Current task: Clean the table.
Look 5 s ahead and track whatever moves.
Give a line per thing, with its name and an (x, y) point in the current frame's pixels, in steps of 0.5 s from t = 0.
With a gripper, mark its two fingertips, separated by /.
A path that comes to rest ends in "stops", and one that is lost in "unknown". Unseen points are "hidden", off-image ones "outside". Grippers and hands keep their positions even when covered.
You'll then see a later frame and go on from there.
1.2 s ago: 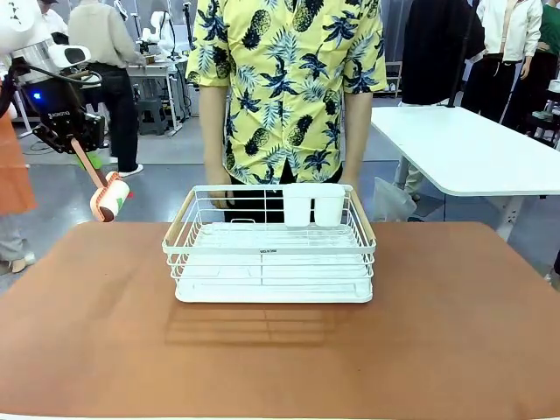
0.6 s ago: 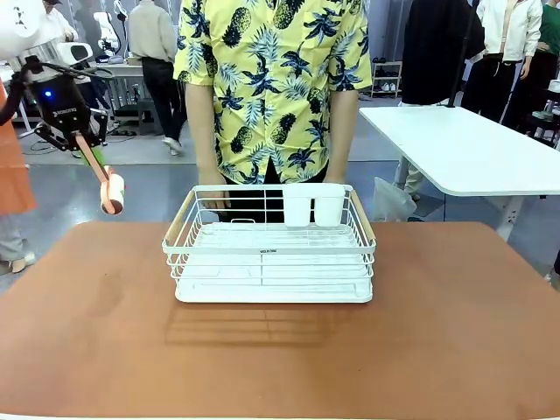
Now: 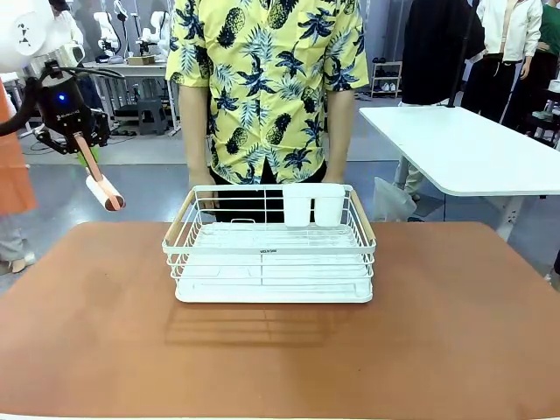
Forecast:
pink lint roller: (101, 181) (102, 183) (103, 184) (103, 191) (104, 208) (111, 226) (123, 241) (123, 245) (122, 249) (120, 256) (118, 265)
robot's left gripper: (95, 159)/(87, 162) (95, 159)/(87, 162) (96, 163)/(88, 166) (97, 172)/(90, 176) (95, 192)/(91, 197) (104, 214)/(101, 220) (112, 227)/(109, 233) (115, 230)/(112, 238) (113, 222)/(104, 245) (100, 226)/(80, 257) (91, 224)/(66, 254)

